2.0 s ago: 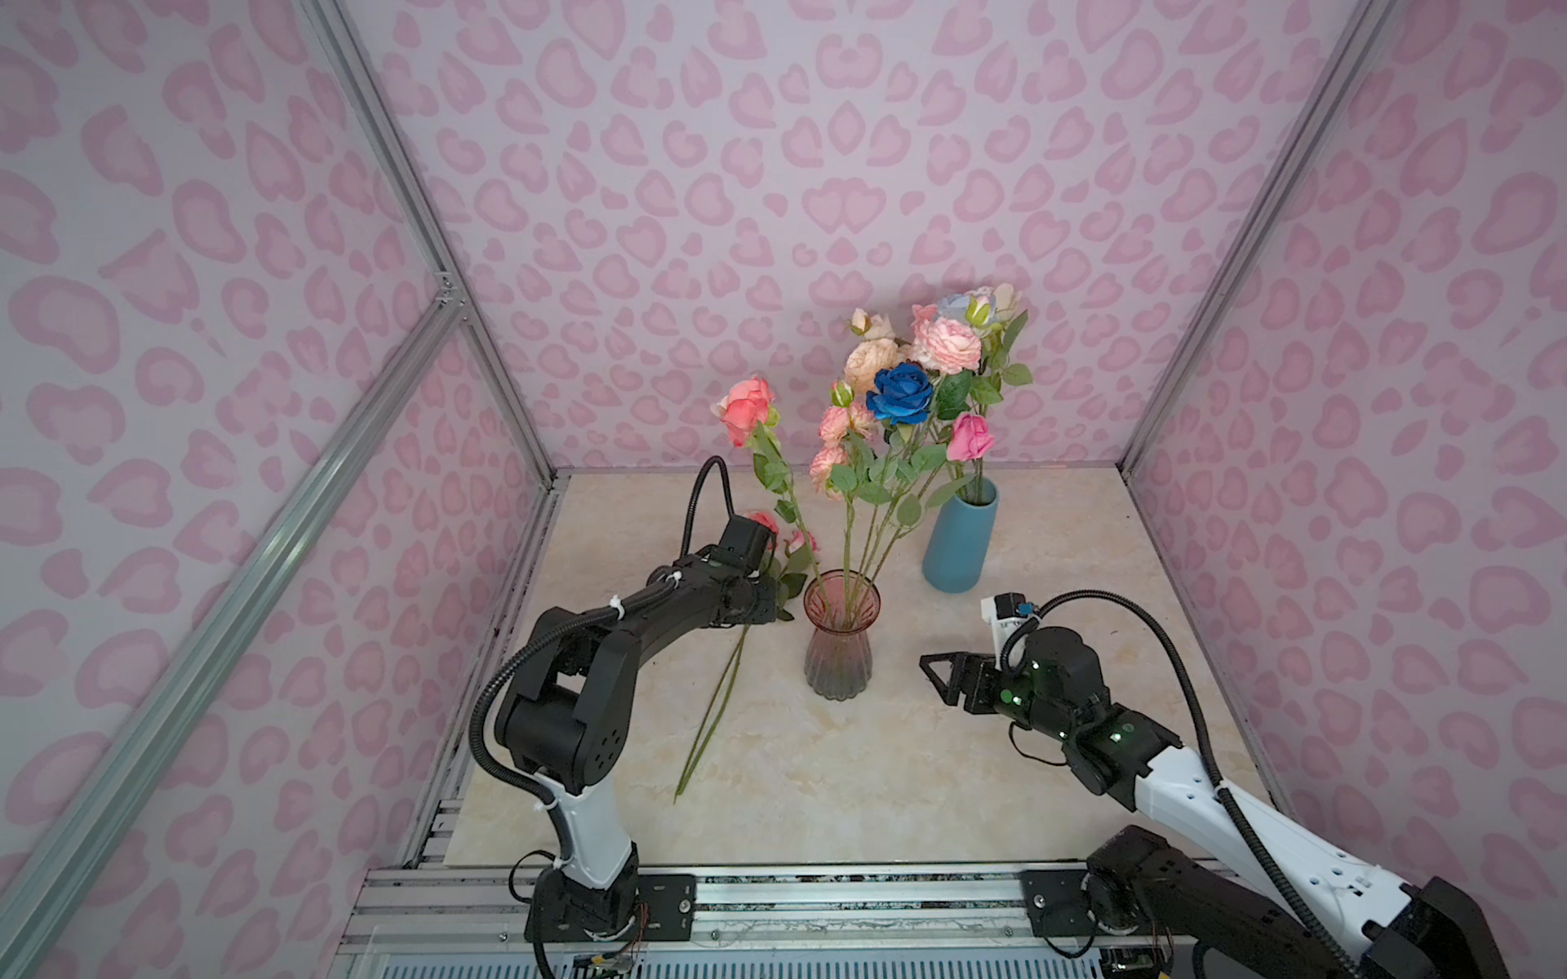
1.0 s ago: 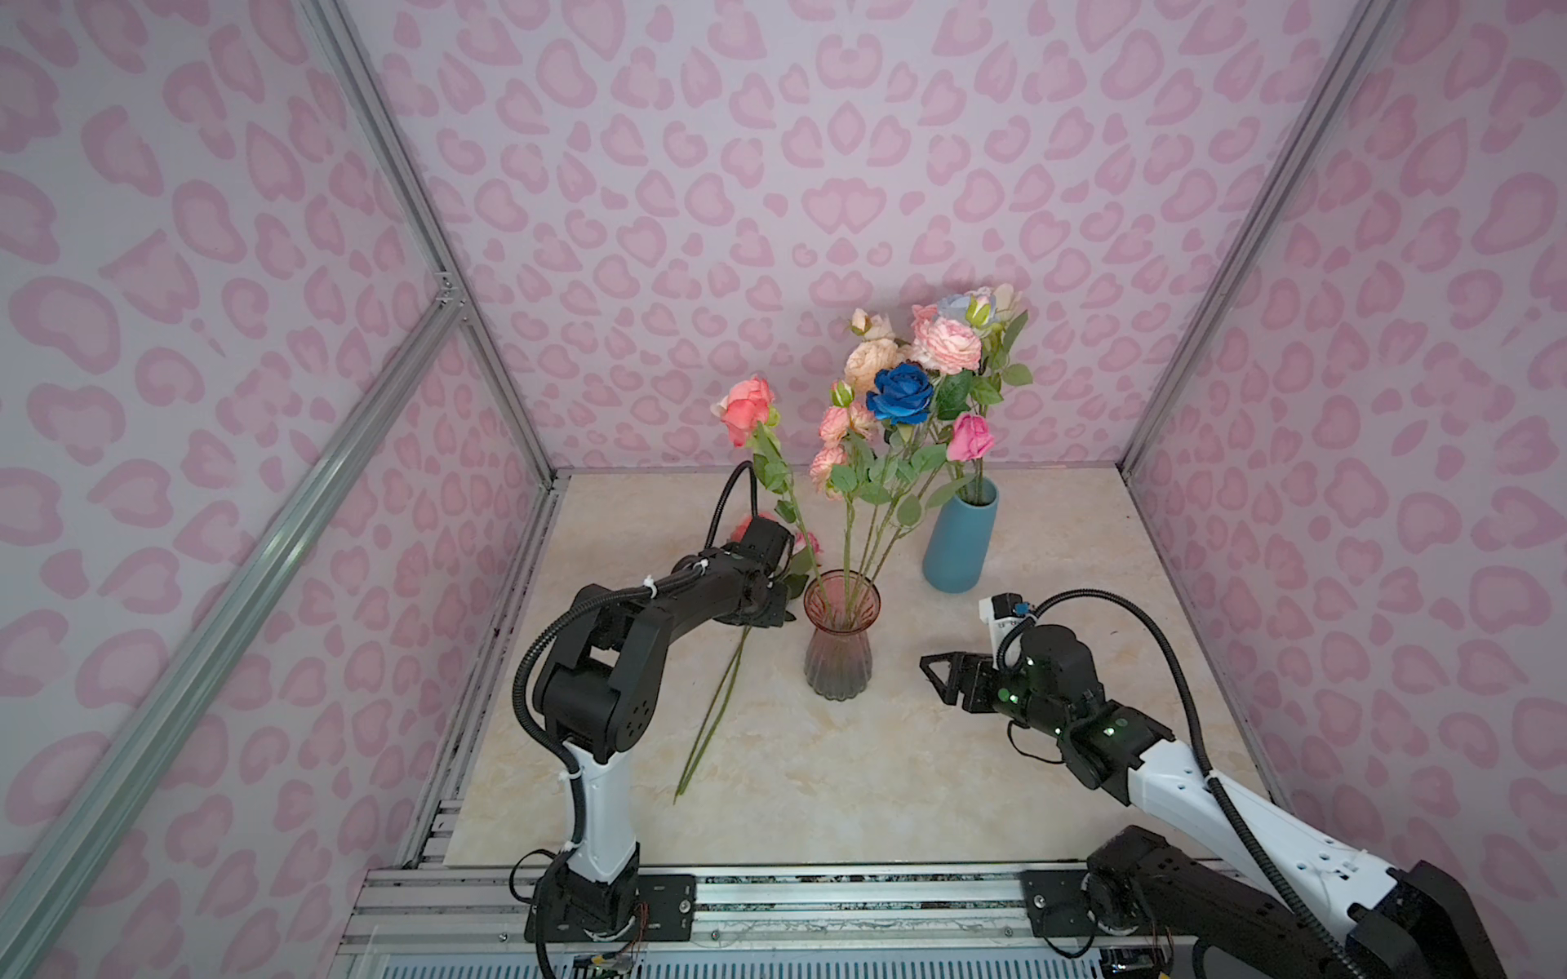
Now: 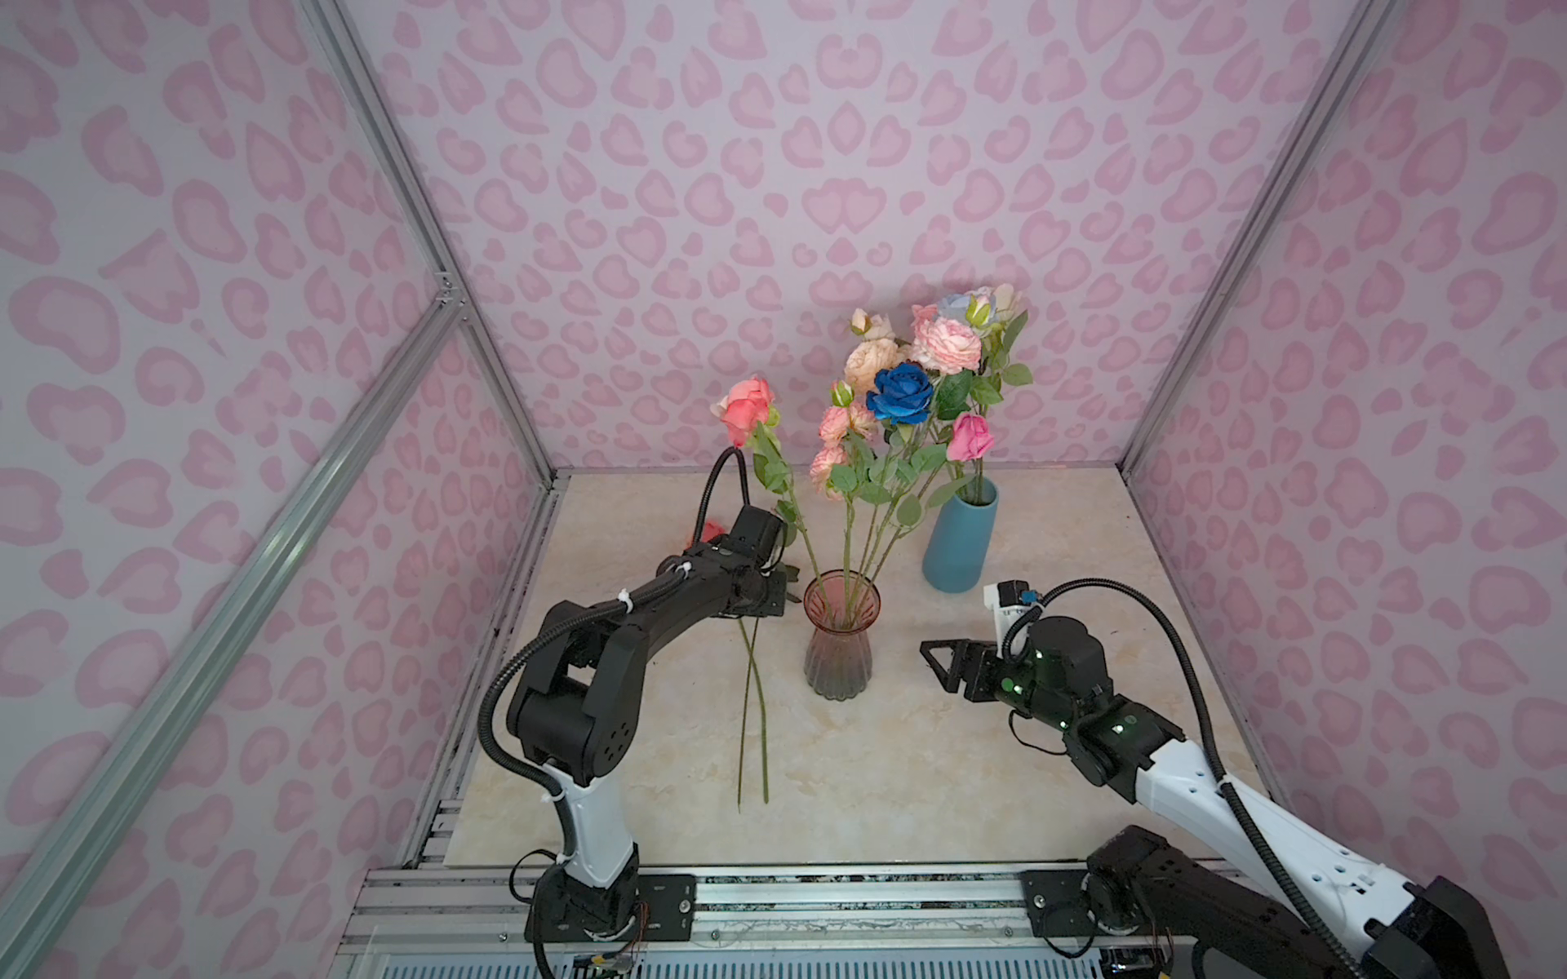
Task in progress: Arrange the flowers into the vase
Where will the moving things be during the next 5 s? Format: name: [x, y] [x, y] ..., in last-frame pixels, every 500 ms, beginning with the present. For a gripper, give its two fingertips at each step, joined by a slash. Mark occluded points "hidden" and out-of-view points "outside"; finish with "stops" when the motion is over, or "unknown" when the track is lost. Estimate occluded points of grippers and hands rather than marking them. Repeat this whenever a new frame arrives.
pink rose with long stem: [749, 641] [684, 625] [600, 512] [681, 469] [804, 450] [817, 526] [783, 538] [771, 517] stops
robot's left gripper: [763, 599]/[765, 600] [682, 602]/[684, 602] [605, 529]/[608, 528] [730, 408]/[733, 409] [802, 447]/[805, 448] [790, 477]/[826, 492] [706, 526]/[769, 545] [681, 563]/[739, 575] [657, 638]/[694, 628] [716, 624]/[748, 611] [737, 629]/[754, 623]

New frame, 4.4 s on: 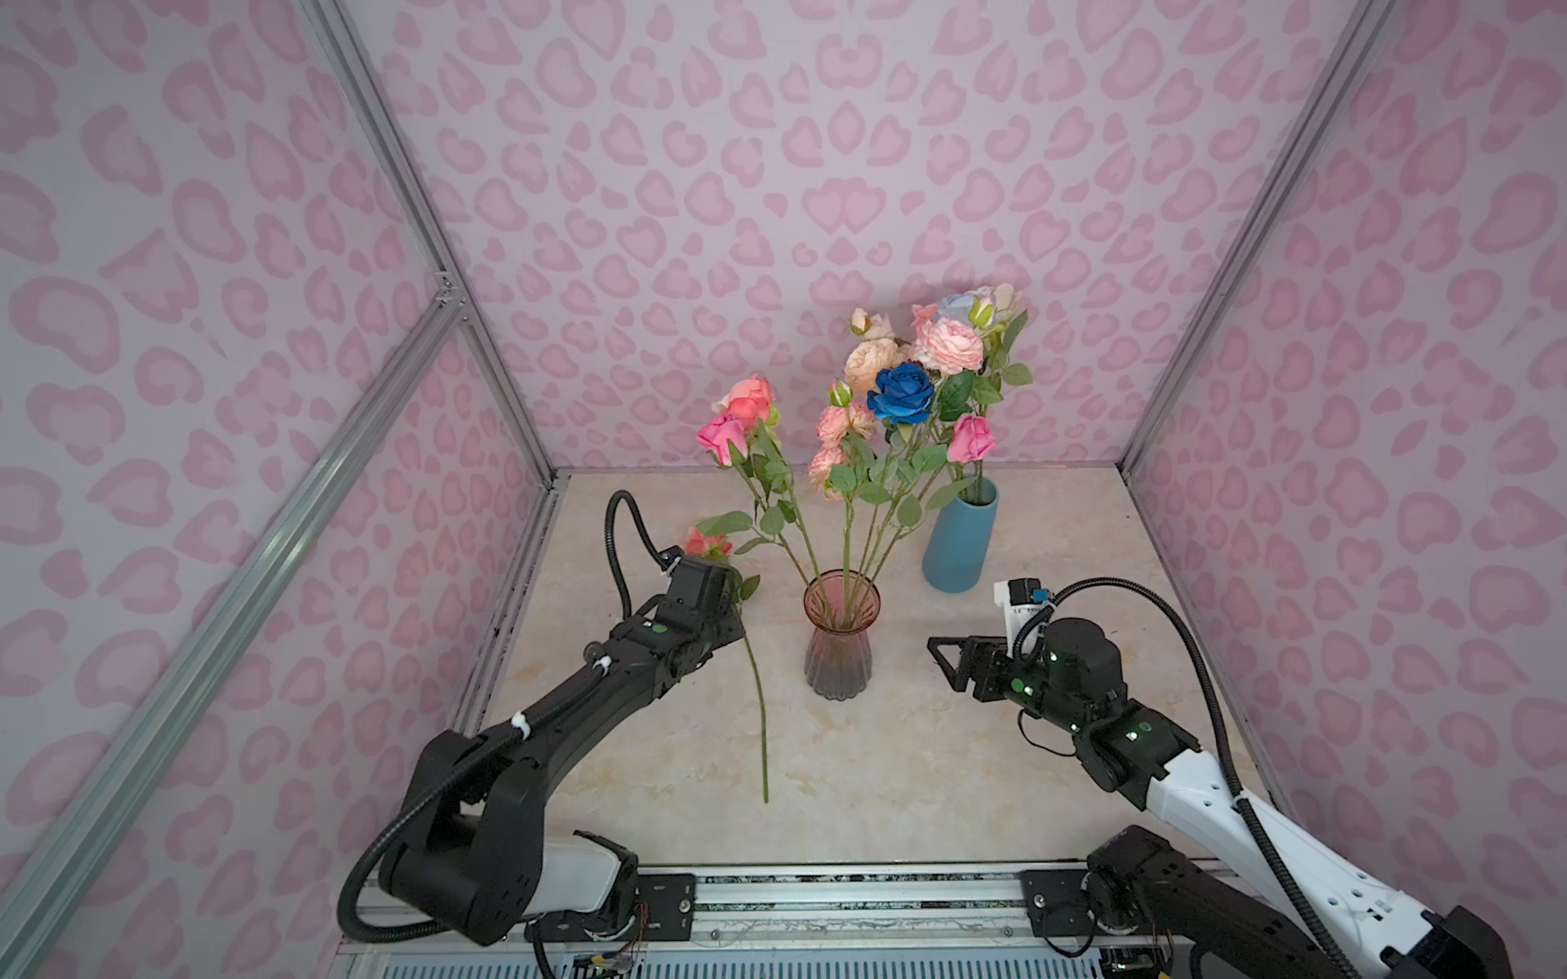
coral rose with long stem: [739, 641] [739, 641] [732, 655] [683, 637] [589, 582] [655, 503] [733, 423] [804, 384] [831, 405] [831, 439] [829, 456]
robot's left gripper: [699, 626]/[731, 613] [735, 629]/[756, 620] [737, 625]/[738, 624] [691, 616]/[692, 615] [604, 583]/[605, 582] [622, 523]/[624, 524] [751, 480]/[752, 481] [827, 409]/[829, 410] [845, 418]/[847, 418] [845, 437]/[847, 438] [832, 476]/[833, 477]
robot's right gripper: [930, 643]/[966, 642] [946, 653]/[983, 655] [950, 653]/[988, 656] [928, 671]/[958, 671] [910, 672]/[938, 668] [913, 659]/[944, 653] [932, 648]/[965, 647] [944, 643]/[979, 643] stops

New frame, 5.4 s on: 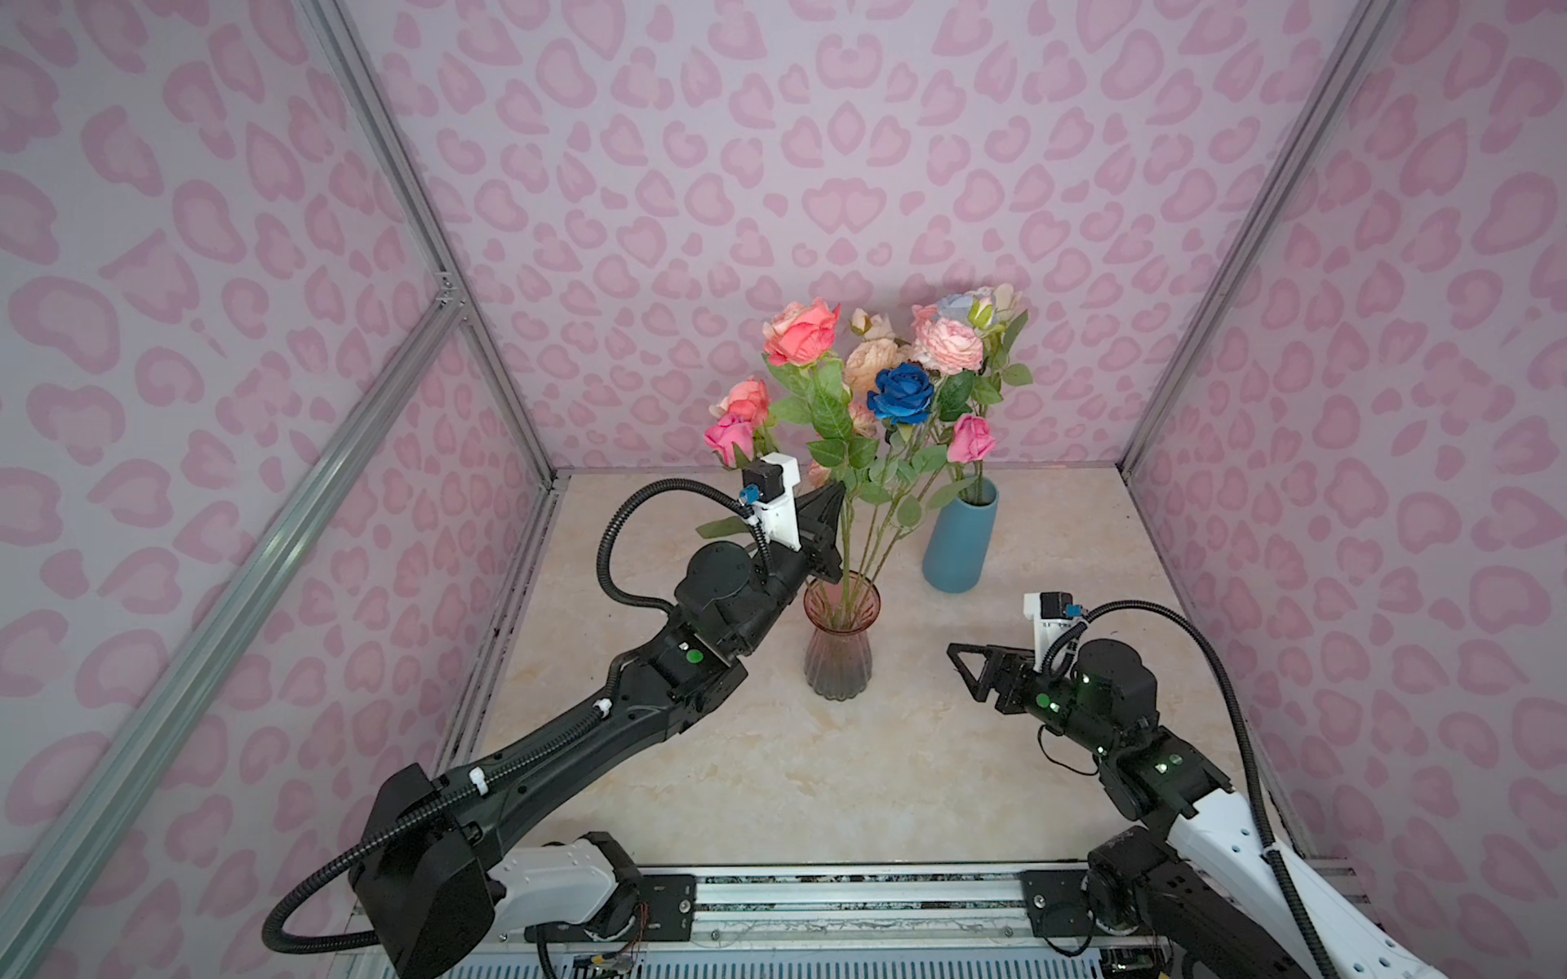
coral rose with long stem: [828, 467] [818, 501] [815, 530] [835, 536] [832, 538] [847, 614] [943, 622] stops
robot's left gripper: [842, 485]/[845, 486] [841, 520]/[855, 525] [811, 517]/[847, 532] [841, 542]/[886, 569] [824, 592]/[867, 620] [771, 627]/[810, 652] [754, 626]/[796, 648] [707, 624]/[755, 632] [615, 619]/[687, 597] [678, 608]/[751, 608] [585, 636]/[652, 618]
robot's right gripper: [950, 648]/[984, 650] [948, 651]/[982, 653] [946, 649]/[980, 652] [939, 639]/[972, 642] [942, 637]/[974, 640] [941, 636]/[973, 639] [925, 631]/[958, 632] [929, 627]/[966, 629] [1048, 590]/[1118, 610] [1032, 611]/[1102, 616] [1012, 623]/[1083, 613]

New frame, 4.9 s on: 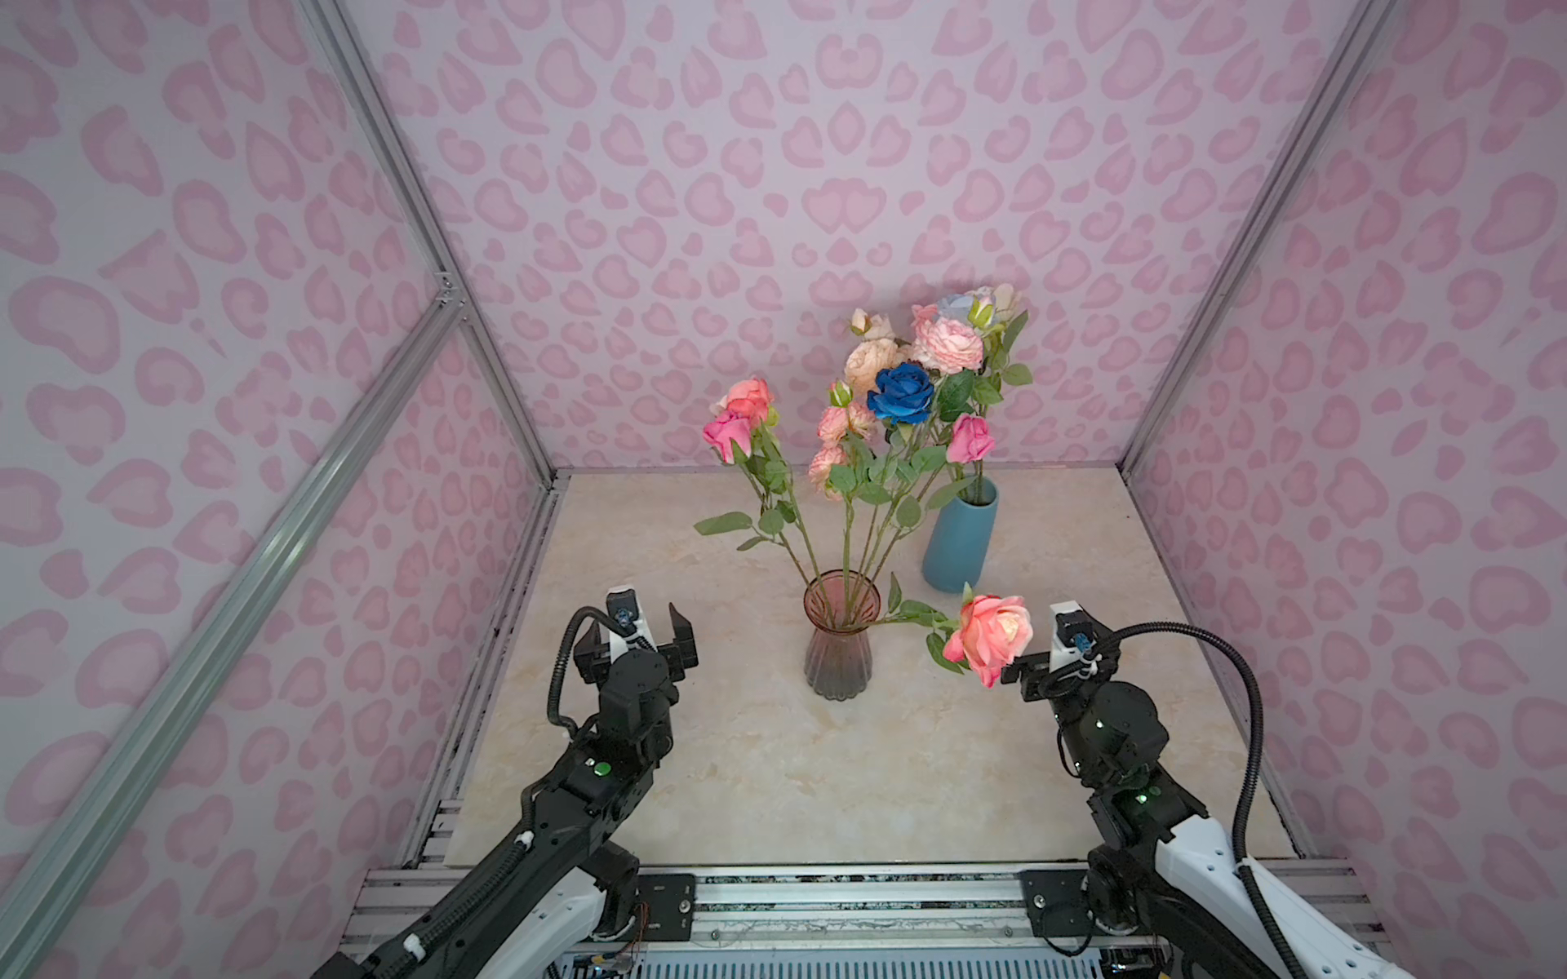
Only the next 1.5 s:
robot's right gripper: [1004, 621]/[1075, 610] [1036, 625]/[1105, 626] [1022, 609]/[1087, 610] [1028, 591]/[1091, 595]

